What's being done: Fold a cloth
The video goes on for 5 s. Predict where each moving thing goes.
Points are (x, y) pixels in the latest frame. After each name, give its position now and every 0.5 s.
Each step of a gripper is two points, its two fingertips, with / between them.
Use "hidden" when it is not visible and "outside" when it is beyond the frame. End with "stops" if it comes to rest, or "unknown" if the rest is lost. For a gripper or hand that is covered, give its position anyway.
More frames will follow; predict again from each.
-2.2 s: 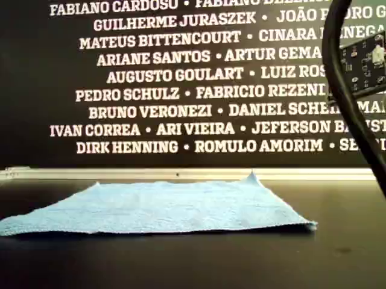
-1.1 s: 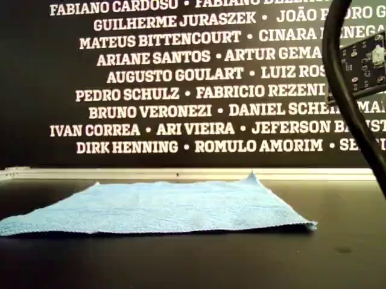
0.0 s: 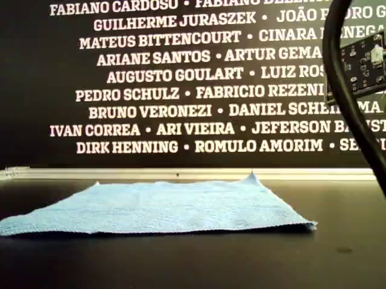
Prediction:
light blue cloth: (168, 207) (168, 207) (168, 207) (168, 207) (168, 207) (168, 207) (167, 207) (167, 207) (167, 207) (172, 208) (176, 209)
left gripper: outside outside outside outside outside (0, 229)/(16, 196) (3, 229)/(21, 197) (7, 230)/(28, 199) (10, 230)/(32, 203) (11, 230)/(26, 211) (11, 229)/(19, 219)
right gripper: outside outside outside (358, 113)/(352, 103) (338, 162)/(329, 146) (318, 212)/(306, 189) (307, 229)/(295, 206) (301, 224)/(292, 206) (297, 222)/(291, 208) (302, 228)/(296, 215) (307, 233)/(302, 221)

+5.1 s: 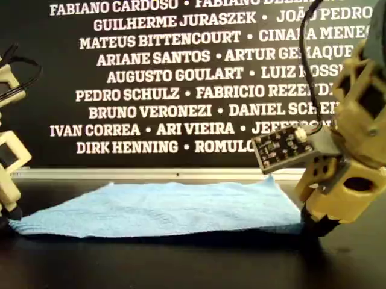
light blue cloth: (177, 209) (181, 208) (181, 196) (183, 190) (186, 186) (188, 186) (188, 190) stops
left gripper: (11, 229)/(17, 221) (10, 228)/(17, 221) (47, 184)/(53, 178) (89, 168)/(93, 163) (105, 165)/(109, 160) (112, 167)/(116, 160) (117, 169)/(123, 155) (110, 155)/(115, 134) (63, 73)/(68, 58) outside outside
right gripper: (308, 234)/(303, 223) (307, 221)/(302, 213) (298, 169)/(293, 163) (286, 158)/(282, 154) (277, 160)/(274, 156) (275, 160)/(272, 157) (275, 162)/(269, 153) (284, 143)/(276, 130) outside outside outside

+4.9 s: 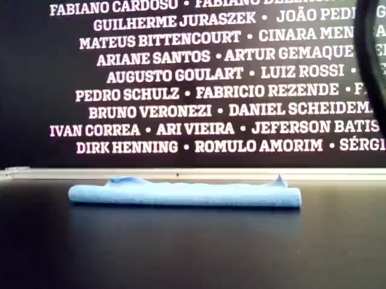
light blue cloth: (188, 193) (188, 193) (188, 193) (188, 193) (188, 193) (188, 193) (188, 193) (189, 193) (189, 193) (182, 196) (171, 201)
left gripper: outside outside outside outside outside (66, 209)/(80, 174) (84, 204)/(95, 172) (90, 203)/(100, 176) (90, 202)/(96, 189) (71, 203)/(74, 196) (41, 205)/(43, 197)
right gripper: outside outside outside outside outside (299, 195)/(294, 187) (293, 201)/(286, 184) (289, 207)/(282, 186) (288, 208)/(282, 195) (289, 211)/(285, 203) (293, 215)/(288, 208)

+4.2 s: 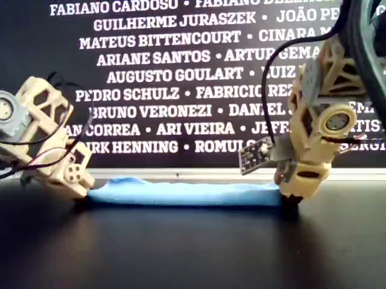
light blue cloth: (189, 193) (177, 198) (166, 203) (157, 208) (158, 213) (159, 218) (159, 218) (159, 218) (159, 218) (158, 217) (154, 214)
left gripper: (89, 202)/(93, 195) (59, 204)/(62, 196) (29, 206)/(30, 198) (4, 208)/(5, 199) outside outside outside outside outside outside outside
right gripper: (288, 208)/(283, 200) (291, 212)/(286, 205) (294, 217)/(289, 210) (299, 216)/(293, 208) (312, 192)/(304, 180) (324, 168)/(315, 152) (323, 176)/(315, 172) (326, 227)/(306, 183) (300, 235)/(281, 198) (277, 233)/(258, 204) (258, 201)/(248, 188)

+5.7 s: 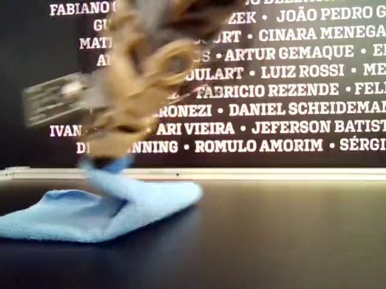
light blue cloth: (99, 208) (72, 208) (71, 211) stops
right gripper: (101, 169)/(96, 164) (12, 180)/(6, 175) (11, 193)/(3, 185) (104, 160)/(95, 151) (261, 95)/(252, 89) outside outside outside outside outside outside

